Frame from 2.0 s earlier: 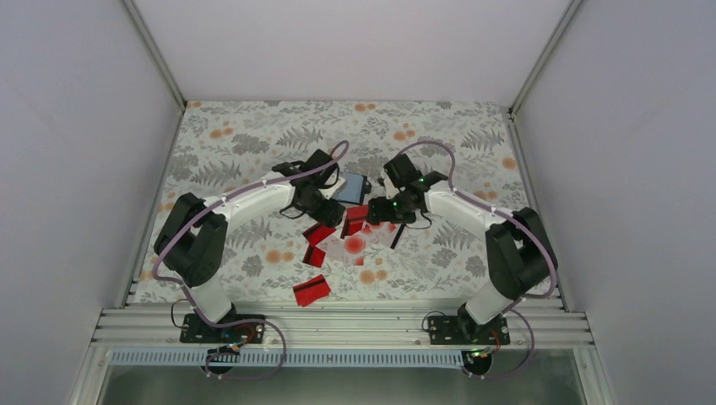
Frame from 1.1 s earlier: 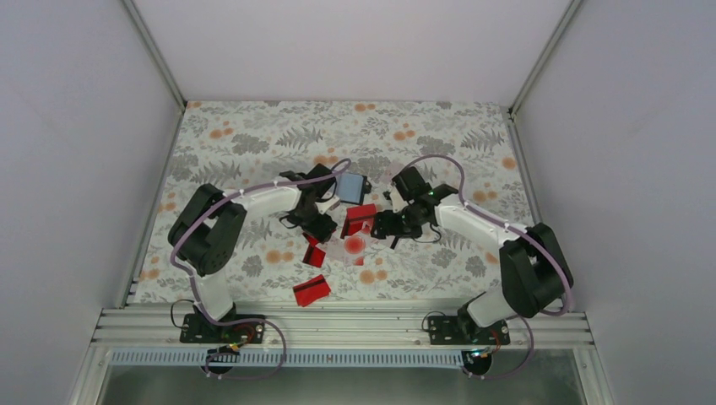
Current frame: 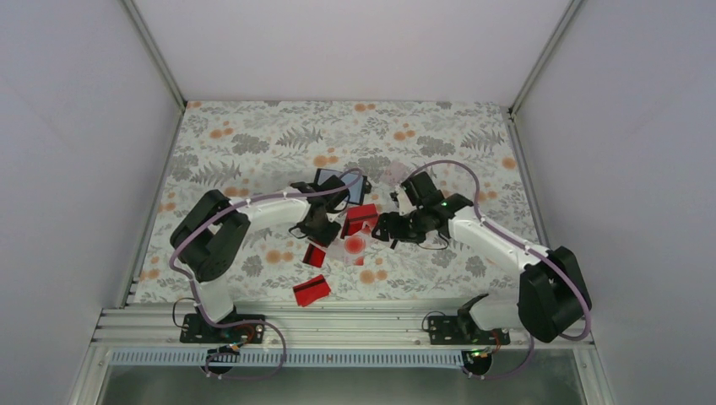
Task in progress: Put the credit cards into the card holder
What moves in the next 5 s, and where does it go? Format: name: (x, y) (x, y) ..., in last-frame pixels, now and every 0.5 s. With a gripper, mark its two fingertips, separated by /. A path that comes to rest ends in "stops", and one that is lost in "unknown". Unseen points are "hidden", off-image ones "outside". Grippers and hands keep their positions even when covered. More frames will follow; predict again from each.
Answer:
robot's left gripper: (319, 234)/(330, 241) (314, 226)/(338, 240) (316, 220)/(340, 235) (318, 218)/(337, 231) (318, 218)/(334, 228) (319, 219)/(333, 227) (315, 219)/(336, 230) (296, 220)/(307, 222) (296, 228)/(305, 230) (303, 228)/(311, 229) (310, 229)/(317, 229)
robot's right gripper: (373, 234)/(395, 236) (366, 228)/(387, 233) (366, 229)/(387, 235) (368, 233)/(389, 238) (368, 233)/(389, 238) (367, 234)/(389, 239) (364, 232)/(385, 237) (331, 218)/(350, 225) (322, 222)/(341, 233) (312, 218)/(330, 229) (307, 224)/(323, 233)

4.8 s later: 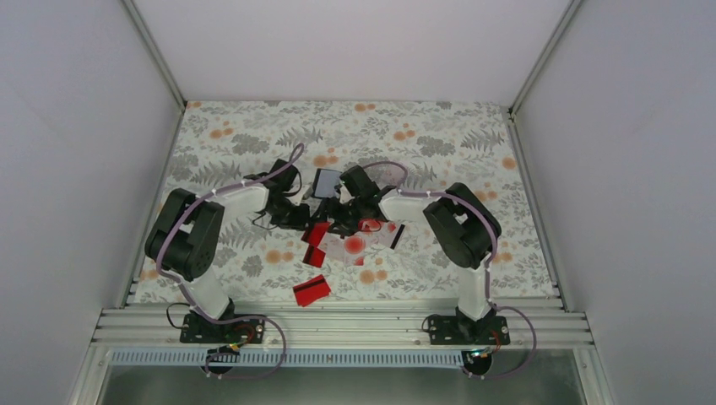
red card with black stripe: (317, 233) (322, 236) (324, 239) (324, 239) (326, 239) (339, 239) (340, 239) hidden hidden hidden hidden
robot's left gripper: (304, 228)/(312, 229) (314, 231)/(321, 231) (316, 252)/(323, 251) (310, 226)/(320, 226) (315, 237)/(326, 238) (330, 240)/(341, 241) (329, 237)/(340, 238) (331, 238)/(355, 246) (334, 249)/(361, 264) (334, 252)/(356, 262) (341, 254)/(356, 261)
robot's right gripper: (309, 221)/(327, 231) (307, 226)/(323, 235) (314, 223)/(332, 227) (333, 240)/(354, 241) (348, 255)/(372, 257) (335, 250)/(356, 255) (335, 242)/(357, 245) (363, 228)/(395, 234) (386, 229)/(419, 238) (388, 234)/(421, 243) (388, 235)/(420, 243)

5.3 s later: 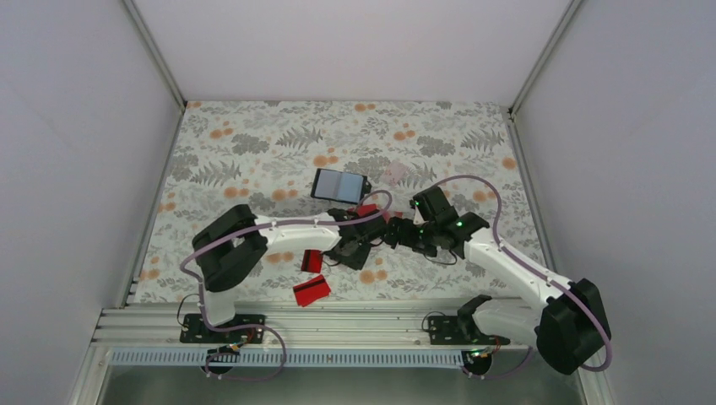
robot's left gripper: (345, 256)/(355, 260) (340, 233)/(352, 236) (307, 247)/(324, 251) (283, 283)/(306, 278) (278, 295)/(296, 287) (288, 297)/(303, 289) (289, 301)/(306, 293) (291, 306)/(307, 297) (299, 300)/(311, 290) stops
robot's right gripper: (382, 235)/(412, 244) (368, 233)/(393, 244) (343, 256)/(366, 261) (322, 263)/(334, 262) (320, 280)/(325, 278) (318, 288)/(323, 286) (317, 290)/(323, 288) stops

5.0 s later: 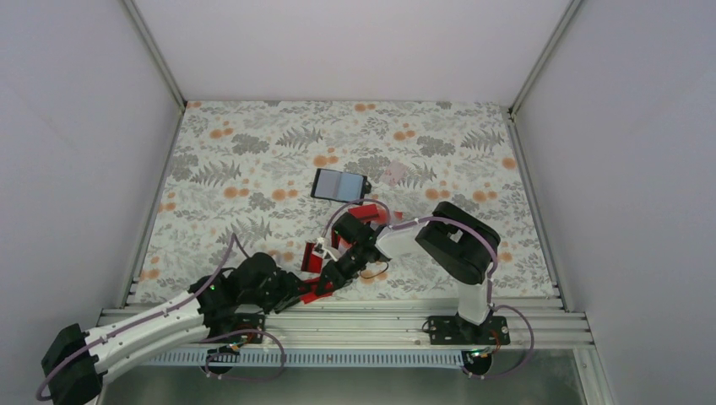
red card with black stripe: (313, 258) (313, 258) (301, 218) (299, 211) stops
red card with black stripe: (315, 291) (320, 287) (302, 263) (300, 258) hidden hidden hidden hidden hidden hidden hidden
robot's left gripper: (300, 298)/(310, 289) (308, 288)/(314, 282) (308, 291)/(313, 286) (297, 273)/(312, 267) (293, 264)/(313, 261) (297, 259)/(317, 261) (299, 265)/(318, 266) (296, 270)/(316, 271) (297, 274)/(316, 276) (298, 277)/(317, 279) (301, 278)/(318, 281)
robot's right gripper: (317, 295)/(321, 293) (317, 296)/(321, 295) (319, 299)/(323, 298) (322, 287)/(327, 284) (333, 285)/(344, 281) (348, 296)/(360, 294) (337, 307)/(354, 307) (321, 301)/(338, 308) (308, 297)/(324, 307) (303, 296)/(316, 307) (308, 297)/(318, 306)

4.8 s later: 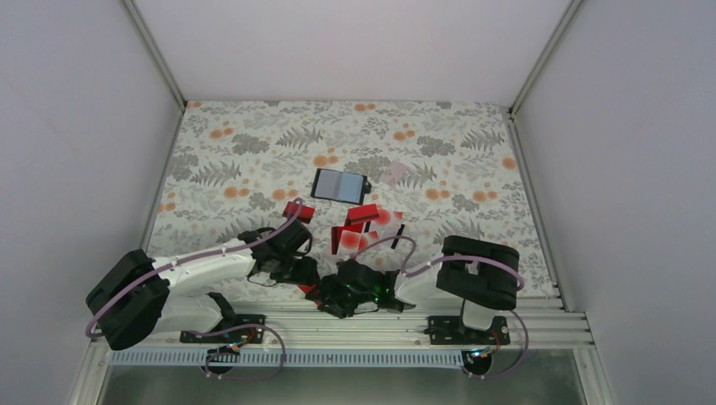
red card with black stripe: (313, 290) (315, 290) (316, 289) (317, 289) (318, 289) (320, 287) (323, 285) (327, 283) (332, 278) (338, 272) (342, 268)
robot's left gripper: (300, 278)/(318, 280) (302, 279)/(318, 281) (303, 279)/(318, 281) (303, 280)/(319, 282) (304, 280)/(319, 282) (308, 281)/(323, 283) (311, 281)/(325, 283) (315, 280)/(329, 282) stops
robot's right gripper: (306, 296)/(318, 307) (310, 297)/(320, 305) (312, 296)/(322, 303) (312, 298)/(322, 305) (311, 297)/(321, 303) (314, 291)/(322, 298) (317, 291)/(323, 297) (323, 289)/(328, 293) (326, 287)/(330, 291) (335, 276)/(339, 280) (336, 269)/(337, 270)

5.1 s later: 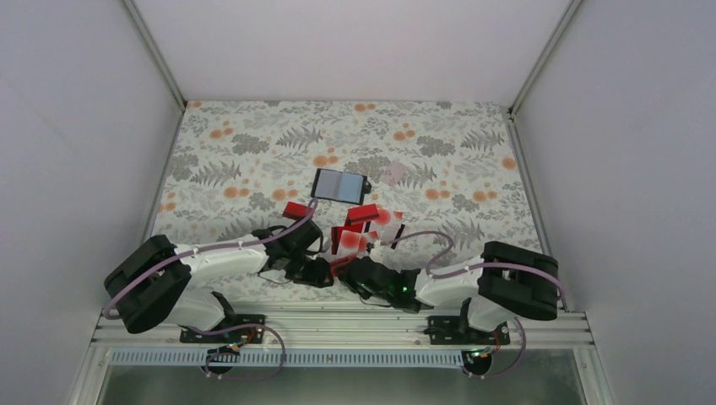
red card with black stripe: (342, 267) (349, 266) (360, 248) (354, 242) (351, 239) (351, 236) (351, 232) (351, 227) (338, 204) (331, 177) (333, 161)
robot's left gripper: (319, 281)/(332, 284) (319, 268)/(337, 272) (340, 228)/(353, 237) (348, 216)/(354, 227) (345, 220)/(346, 229) (342, 217)/(344, 227) (343, 225)/(343, 229) (345, 227)/(345, 228) (336, 204)/(336, 205) (327, 181)/(327, 181) (333, 163)/(333, 163)
robot's right gripper: (336, 268)/(337, 269) (350, 266)/(351, 267) (364, 249)/(364, 249) (357, 241)/(357, 241) (354, 234)/(354, 233) (352, 231)/(352, 231) (351, 226)/(351, 225) (349, 224)/(349, 224) (356, 203)/(364, 197) (373, 174)/(389, 180) (365, 169)/(377, 175)

